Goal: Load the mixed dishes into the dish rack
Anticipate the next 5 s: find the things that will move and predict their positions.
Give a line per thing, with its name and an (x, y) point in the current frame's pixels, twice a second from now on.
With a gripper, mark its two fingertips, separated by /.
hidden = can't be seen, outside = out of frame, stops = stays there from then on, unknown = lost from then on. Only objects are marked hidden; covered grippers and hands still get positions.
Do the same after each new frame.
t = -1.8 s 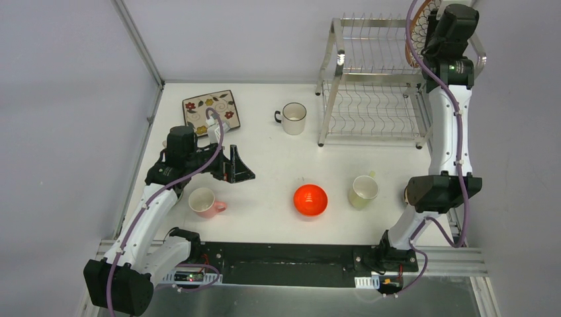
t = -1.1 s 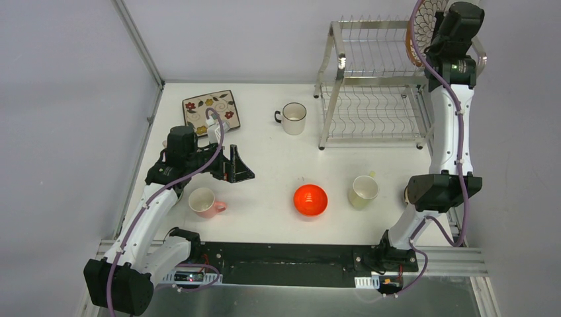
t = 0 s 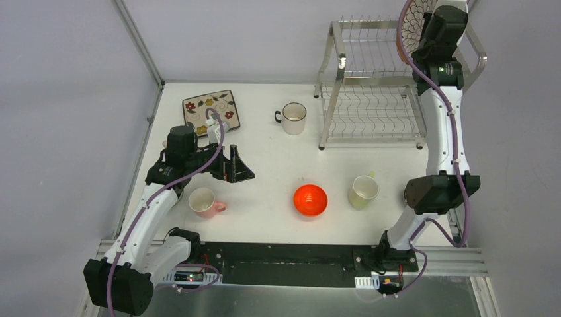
robot's left gripper: (241, 168)/(255, 172) (241, 168)/(255, 172) (240, 167)/(255, 172) (230, 161)/(249, 162) (212, 135)/(237, 137) (220, 126)/(241, 130) (226, 127)/(244, 134) (233, 121)/(246, 134) (226, 117)/(234, 130) (226, 123)/(229, 127) (230, 126)/(231, 126)
robot's right gripper: (443, 29)/(444, 29) (440, 20)/(454, 22) (431, 22)/(466, 29) (362, 81)/(394, 83) (312, 157)/(337, 148) (325, 158)/(350, 150) (326, 156)/(352, 149) (327, 155)/(352, 148) (330, 154)/(357, 148) (330, 157)/(357, 150) (331, 159)/(357, 153)

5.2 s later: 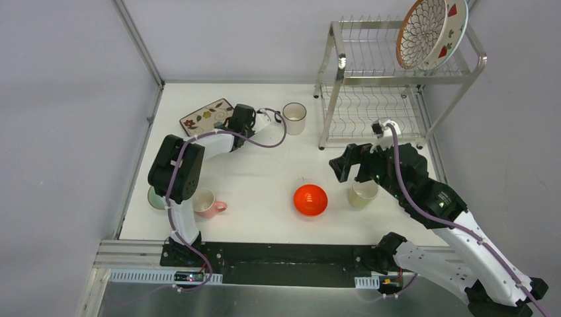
square floral plate: (210, 123) (230, 140) (234, 148) (238, 156) (242, 159) stops
robot's left gripper: (236, 132)/(236, 133) (256, 155)/(256, 155) (263, 169)/(263, 170) (258, 166)/(269, 179) (249, 136)/(271, 152) (218, 128)/(244, 136) (213, 147)/(236, 148) (205, 149)/(230, 150) stops
robot's right gripper: (331, 161)/(357, 155) (333, 160)/(359, 156) (332, 160)/(358, 156) (330, 162)/(355, 158) (313, 164)/(337, 160) (284, 159)/(307, 156) (264, 158)/(284, 153) (263, 151)/(275, 148) (261, 153)/(270, 152) (258, 152)/(264, 152) (261, 151)/(262, 151)

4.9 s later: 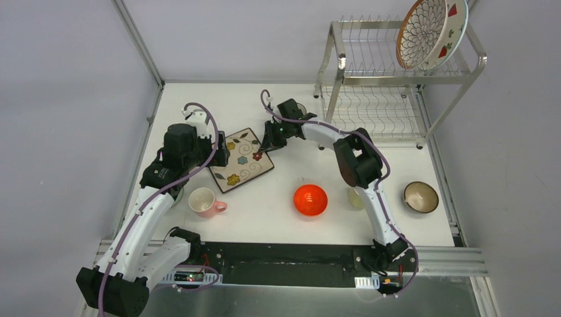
square floral plate: (240, 160) (245, 156) (258, 155) (267, 157) (269, 160) (269, 164) (272, 168) stops
robot's left gripper: (205, 149)/(229, 151) (209, 153)/(230, 152) (218, 134)/(237, 128) (235, 154)/(246, 150) (246, 171)/(254, 167) (250, 174)/(254, 173) (242, 179)/(250, 177) (248, 181)/(254, 179) (249, 180)/(254, 179) (250, 180)/(254, 179) (248, 174)/(259, 171)
robot's right gripper: (261, 152)/(262, 152) (263, 140)/(264, 140) (271, 139)/(271, 139) (281, 141)/(282, 141) (283, 145)/(284, 145) (282, 149)/(282, 149) (290, 156)/(291, 156) (289, 158)/(289, 158) (281, 158)/(285, 158) (285, 160)/(286, 160) (290, 159)/(290, 159)

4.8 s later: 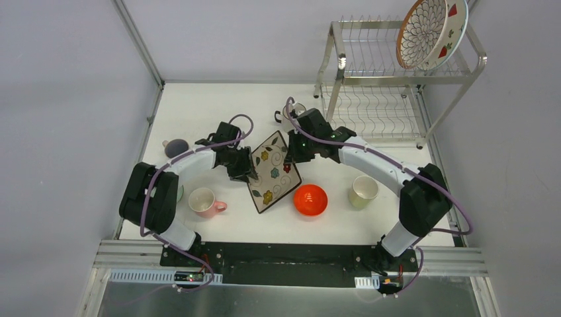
square floral plate: (273, 172) (279, 157) (275, 110) (275, 56) (305, 20) (367, 0) (388, 0) (398, 1) (396, 7) (393, 20) (392, 28)
robot's left gripper: (250, 179)/(258, 176) (238, 159)/(260, 157) (210, 151)/(236, 155) (209, 155)/(235, 159) (208, 155)/(234, 159) (208, 155)/(235, 160) (209, 155)/(235, 160) (211, 156)/(236, 161) (212, 156)/(237, 161) stops
robot's right gripper: (286, 161)/(287, 160) (293, 148)/(294, 148) (291, 108)/(291, 108) (296, 53)/(296, 53) (328, 15)/(328, 15) outside outside outside outside outside (415, 5)/(415, 4)

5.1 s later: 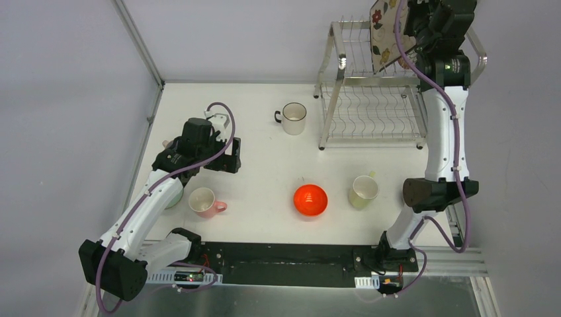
yellow-green mug: (364, 191) (364, 191) (364, 191) (364, 191) (364, 191) (364, 191) (364, 191) (364, 191) (363, 190) (356, 186) (345, 179)
robot's right gripper: (415, 6)/(415, 6) (404, 30)/(412, 29) (395, 43)/(411, 42) (394, 52)/(404, 51) (390, 58)/(418, 61) (379, 102)/(407, 107) (357, 150)/(383, 158) (349, 174)/(366, 179) (350, 177)/(361, 181) (349, 181)/(351, 181) (337, 177)/(337, 177)

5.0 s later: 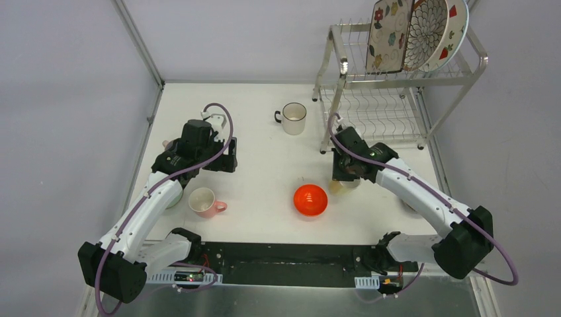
yellow-green mug: (345, 179) (324, 165) (301, 159) (289, 158) (284, 157) (284, 156) (287, 152) (287, 148) (282, 146) stops
robot's left gripper: (214, 158)/(236, 162) (223, 160)/(243, 163) (246, 163)/(262, 160) (263, 161)/(273, 148) (267, 165)/(275, 150) (272, 159)/(273, 155) (275, 154)/(275, 152) (276, 150)/(276, 149) (270, 146)/(272, 146) (265, 150)/(267, 152) (268, 151)/(270, 152)
robot's right gripper: (336, 177)/(336, 177) (319, 171)/(319, 170) (302, 165)/(302, 165) (289, 167)/(289, 167) (280, 172)/(281, 171) (282, 172)/(282, 172) (281, 178)/(284, 170) (283, 190)/(292, 172) (287, 185)/(304, 168) (279, 149)/(307, 145) (285, 151)/(311, 152)

